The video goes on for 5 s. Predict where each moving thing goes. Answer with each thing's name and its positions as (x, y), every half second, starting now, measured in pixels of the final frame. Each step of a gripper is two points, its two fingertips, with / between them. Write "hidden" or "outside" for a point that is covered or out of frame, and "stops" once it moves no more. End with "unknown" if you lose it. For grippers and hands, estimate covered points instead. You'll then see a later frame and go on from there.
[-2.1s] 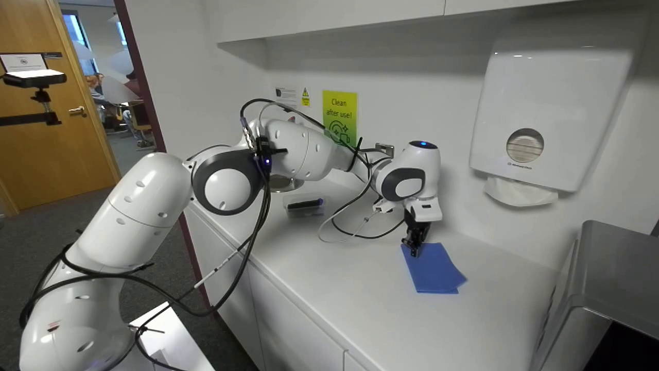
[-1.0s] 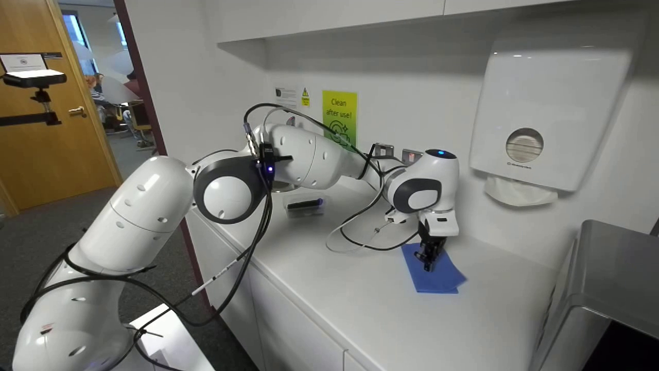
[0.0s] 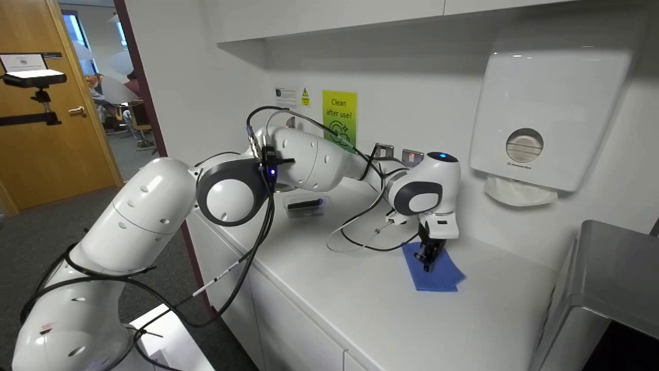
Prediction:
blue cloth: (431, 267) (421, 257) (410, 248) (399, 240) (386, 233) (373, 226) (360, 224) (345, 233) (333, 243) (338, 256) (349, 271)
gripper: (428, 272)/(429, 271) (419, 262)/(419, 262) (407, 251)/(407, 251) (397, 244)/(397, 244) (385, 235)/(385, 235) (372, 227)/(372, 227) (358, 226)/(358, 225) (344, 234)/(344, 234) (331, 247)/(332, 247) (332, 259)/(332, 259) (346, 275)/(346, 274)

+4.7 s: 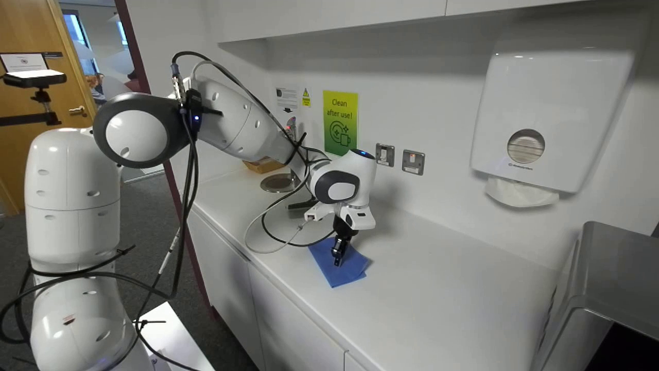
blue cloth: (340, 263) (357, 278) (378, 293) (408, 300) (432, 289) (437, 270) (421, 253) (414, 246) stops
gripper: (337, 265)/(337, 265) (353, 283)/(353, 283) (373, 299)/(373, 298) (405, 308)/(405, 307) (430, 295)/(431, 295) (433, 276)/(433, 276) (415, 252)/(415, 252) (397, 238)/(397, 238) (397, 232)/(397, 232) (393, 224)/(393, 223) (398, 241)/(398, 241)

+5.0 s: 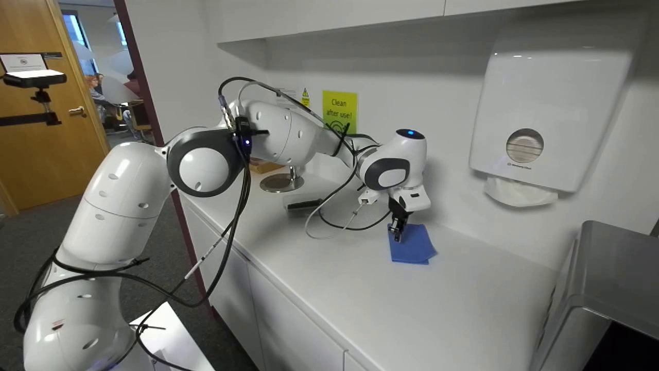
blue cloth: (411, 243) (411, 243) (411, 243) (411, 243) (411, 243) (411, 243) (411, 243) (410, 242) (410, 241) (389, 225) (369, 209)
gripper: (398, 241)/(398, 241) (402, 255)/(406, 248) (412, 254)/(422, 236) (427, 256)/(434, 232) (432, 260)/(432, 236) (437, 260)/(433, 235) (433, 261)/(428, 235) (431, 259)/(428, 243) (431, 252)/(431, 251) (415, 220)/(415, 219) (378, 189)/(378, 189)

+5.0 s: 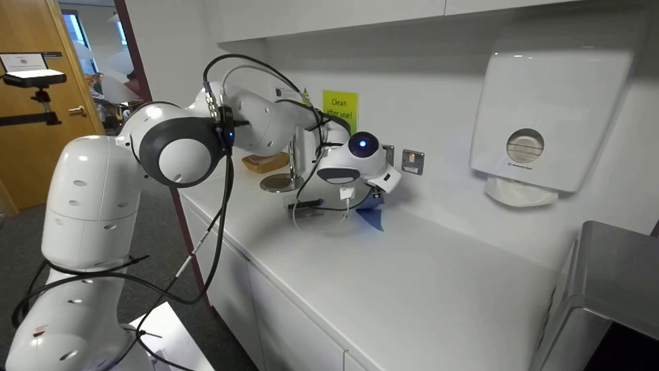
blue cloth: (369, 209) (358, 196) (350, 180) (342, 171) (326, 180) (319, 182) (313, 187) (309, 199) (313, 203) (317, 206) (315, 199)
gripper: (378, 189)/(378, 189) (364, 171)/(364, 170) (357, 149)/(357, 149) (349, 137)/(349, 136) (331, 149)/(331, 148) (319, 150)/(318, 150) (308, 158)/(308, 158) (305, 193)/(305, 192) (314, 212)/(314, 211) (318, 201)/(318, 201) (319, 188)/(319, 181)

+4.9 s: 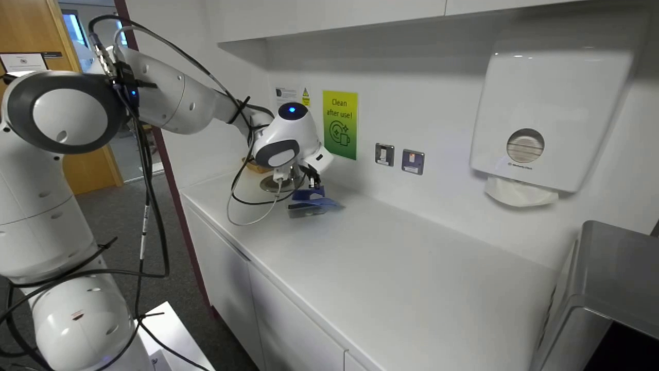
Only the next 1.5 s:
gripper: (319, 188)/(319, 183) (321, 187)/(321, 170) (335, 189)/(337, 166) (330, 226)/(341, 206)

